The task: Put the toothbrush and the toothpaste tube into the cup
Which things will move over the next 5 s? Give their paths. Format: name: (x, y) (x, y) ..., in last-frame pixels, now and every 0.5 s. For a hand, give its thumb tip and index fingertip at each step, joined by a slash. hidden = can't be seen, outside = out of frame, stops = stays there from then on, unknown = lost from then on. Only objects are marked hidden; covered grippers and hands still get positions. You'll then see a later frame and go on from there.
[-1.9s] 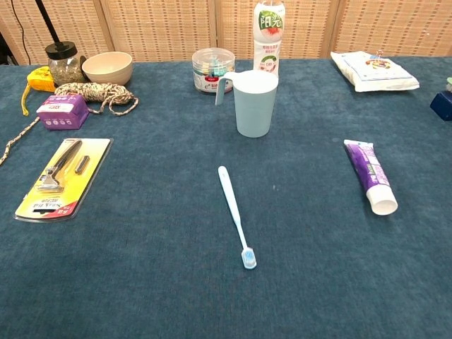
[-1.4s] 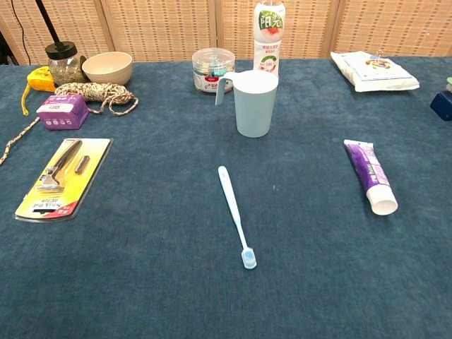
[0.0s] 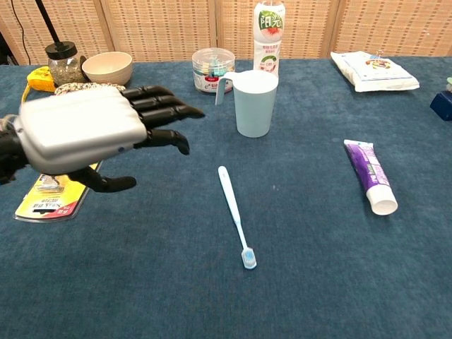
light blue toothbrush: (236, 216) (236, 216) (236, 216) (236, 216) (237, 216) (243, 214) (244, 206) (244, 196) (254, 119) (267, 53) (266, 22)
left robot hand: (135, 182)/(186, 153) (199, 210)/(246, 197) (218, 218)/(256, 207) (224, 220)/(255, 210) (231, 219)/(259, 210) (239, 217)/(259, 211) (241, 209)/(255, 204) (242, 199)/(251, 196) (252, 126)/(262, 118) (266, 57)/(273, 46) (265, 22)/(270, 12)

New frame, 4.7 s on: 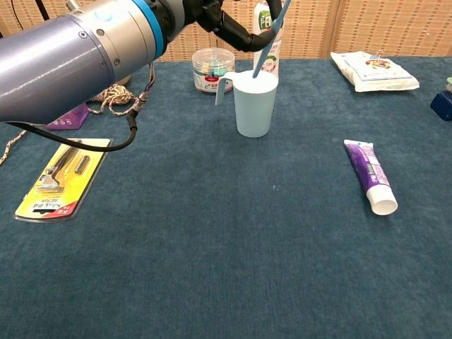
light blue toothbrush: (274, 32) (260, 16) (252, 24) (270, 40) (266, 83) stops
left robot hand: (273, 35)/(278, 24) (261, 13)/(264, 4) (253, 24)/(256, 14) (269, 44)/(271, 34) (268, 42)/(272, 15) (232, 20)/(237, 0) outside outside outside outside outside
right robot hand: outside outside outside outside outside outside outside (451, 155)/(410, 111) (436, 195)/(353, 150) (407, 196)/(350, 175) (393, 197)/(358, 184)

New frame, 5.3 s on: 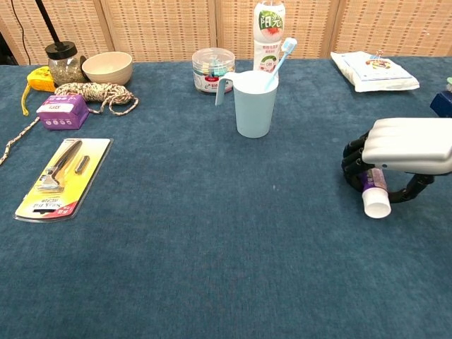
purple toothpaste tube: (372, 179) (361, 150) (333, 77) (288, 16) (273, 32) (274, 44) (272, 56) (266, 65) (263, 73) (265, 82) (266, 82)
right robot hand: (386, 197)/(362, 189) (373, 168)/(353, 156) (336, 76)/(328, 66) (294, 2)/(287, 1) (271, 18)/(269, 8) (270, 34)/(269, 22) (268, 50)/(267, 39) (263, 60)/(261, 48) (260, 60)/(255, 49) (259, 53)/(251, 45) outside

